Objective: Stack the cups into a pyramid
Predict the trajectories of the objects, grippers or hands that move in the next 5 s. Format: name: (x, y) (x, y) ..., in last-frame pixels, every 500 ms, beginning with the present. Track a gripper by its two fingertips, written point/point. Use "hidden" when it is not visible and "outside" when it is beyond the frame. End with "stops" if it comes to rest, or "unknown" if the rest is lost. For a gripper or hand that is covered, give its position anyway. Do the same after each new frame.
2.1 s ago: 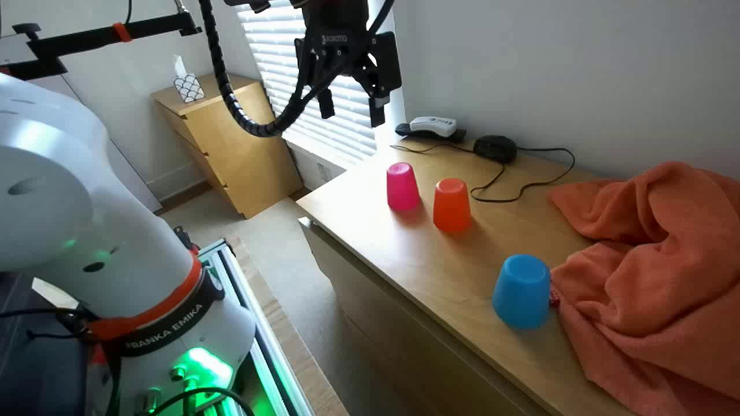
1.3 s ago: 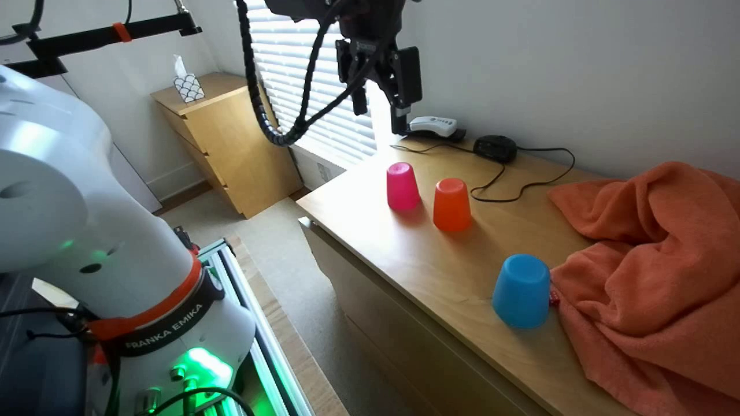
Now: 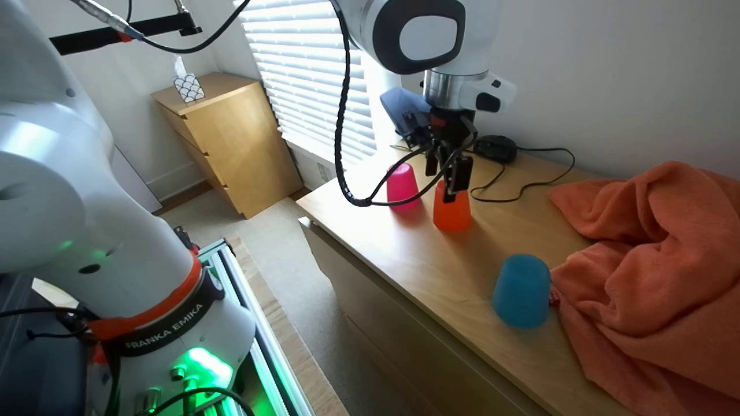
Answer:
orange cup: (452, 205) (453, 205) (460, 211) (462, 213) stops
gripper: (448, 201)/(430, 177) (452, 207)/(436, 184) (459, 212)/(445, 194) (465, 218)/(449, 196) (466, 207)/(446, 180) (438, 183)/(422, 157) (408, 179)/(394, 153) (400, 186)/(385, 161) (406, 186)/(386, 166) (409, 183)/(390, 168) (413, 186)/(391, 170)

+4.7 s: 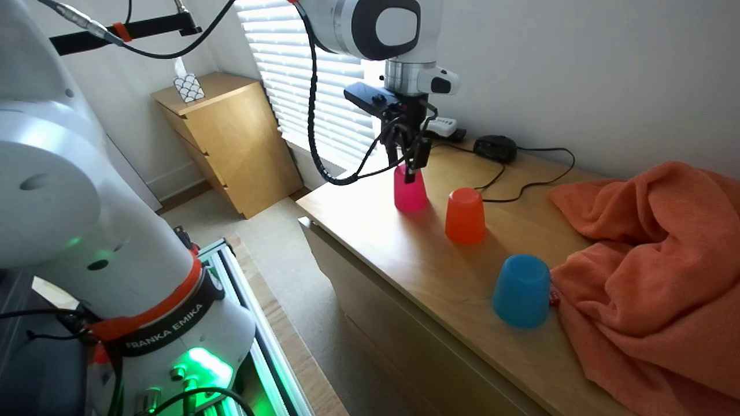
pink cup: (409, 187) (411, 188) (419, 192) (427, 196) (429, 197) (430, 198) stops
gripper: (409, 182)/(393, 170) (415, 188)/(391, 173) (422, 189)/(404, 179) (430, 194)/(411, 184) (433, 197)/(412, 184) (440, 196)/(413, 182) (447, 191)/(418, 182) (446, 193)/(417, 185) (445, 194)/(418, 185) (450, 174)/(423, 163) (446, 183)/(427, 164)

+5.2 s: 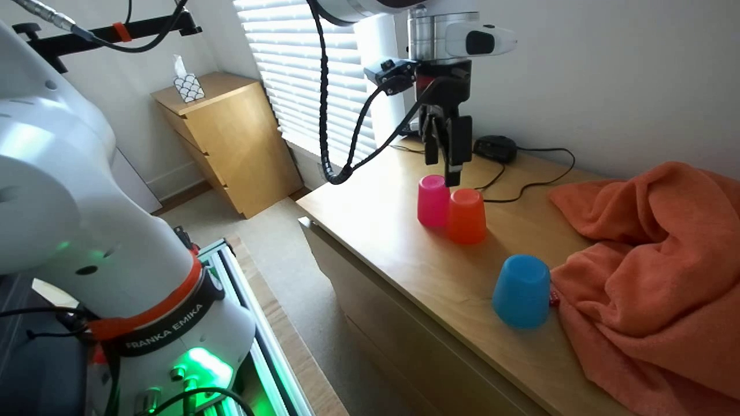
blue cup: (521, 291) (521, 291) (521, 291) (521, 291) (521, 291) (521, 284) (517, 253) (510, 206) (509, 207) (500, 182) (472, 169)
small red die: (553, 298) (553, 298) (553, 298) (553, 298) (553, 298) (553, 297) (547, 296) (538, 297) stops
gripper: (451, 184)/(431, 165) (477, 220)/(461, 189) (492, 261)/(482, 219) (521, 281)/(507, 234) (527, 291)/(514, 244) (528, 290)/(516, 256) (535, 263)/(514, 234) (523, 196)/(495, 179) (523, 200)/(495, 183) (514, 169)/(483, 158) (481, 154)/(452, 144)

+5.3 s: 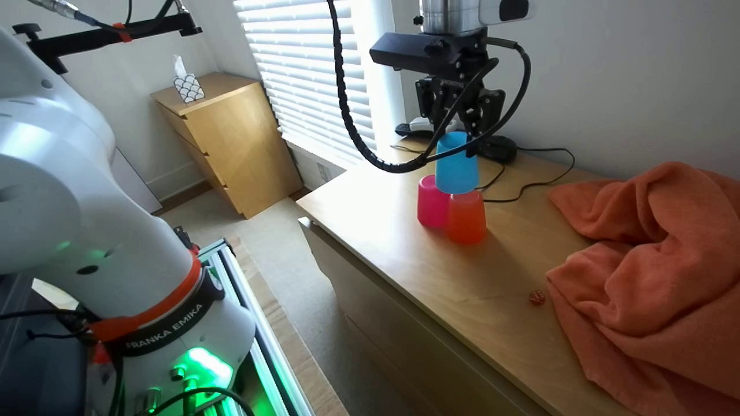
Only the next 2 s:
gripper: (470, 155)/(441, 145) (467, 164)/(438, 154) (467, 162)/(438, 152) (476, 161)/(433, 147) (488, 138)/(441, 129)

